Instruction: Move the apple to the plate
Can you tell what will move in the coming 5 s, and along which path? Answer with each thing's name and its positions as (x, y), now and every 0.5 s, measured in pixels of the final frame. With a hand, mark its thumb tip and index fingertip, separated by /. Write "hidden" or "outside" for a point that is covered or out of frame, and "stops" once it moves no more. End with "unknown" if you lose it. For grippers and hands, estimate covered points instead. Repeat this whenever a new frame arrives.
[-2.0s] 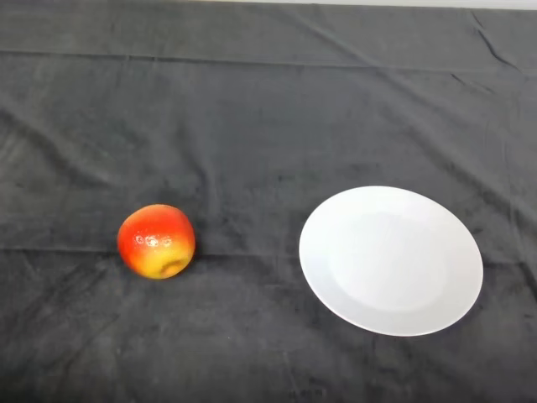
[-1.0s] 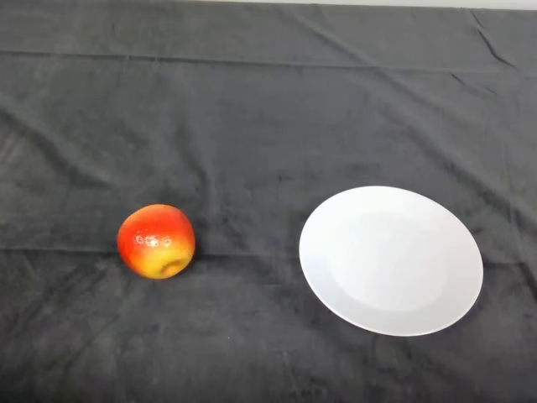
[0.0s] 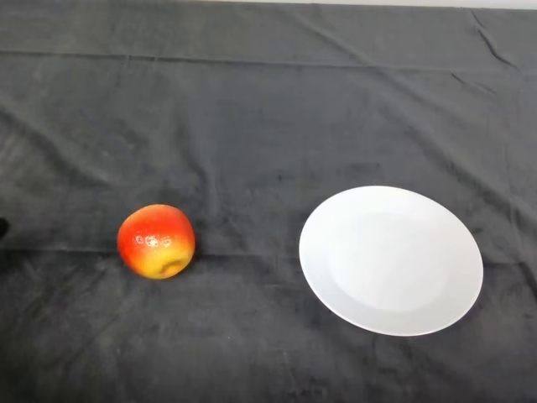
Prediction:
red and yellow apple: (156, 242) (156, 242) (156, 242) (159, 242) (164, 240) (164, 239) (176, 239) (181, 240) (219, 240) (267, 203) (324, 215)
black robot hand: (6, 223)/(0, 160) (66, 226)/(0, 153) (98, 238)/(7, 153) (123, 248)/(40, 152) (148, 256)/(73, 147) (178, 273)/(122, 148) (210, 274)/(206, 180) (213, 269)/(218, 196) (249, 274)/(257, 199) (293, 246)/(313, 166) (346, 263)/(380, 184)

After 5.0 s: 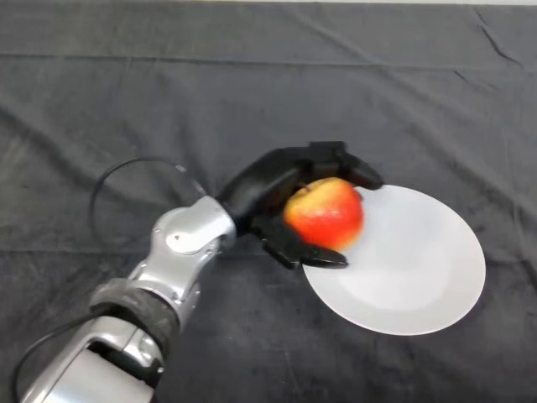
red and yellow apple: (324, 215) (358, 254) (367, 270) (368, 264) (362, 269) (354, 261) (351, 259) stops
black robot hand: (346, 263)/(380, 184) (371, 306)/(421, 237) (365, 338)/(432, 218) (342, 329)/(405, 181) (297, 251)/(318, 82) (234, 217)/(212, 40) (180, 240)/(118, 93) (117, 213)/(14, 111) (57, 186)/(0, 113) outside outside

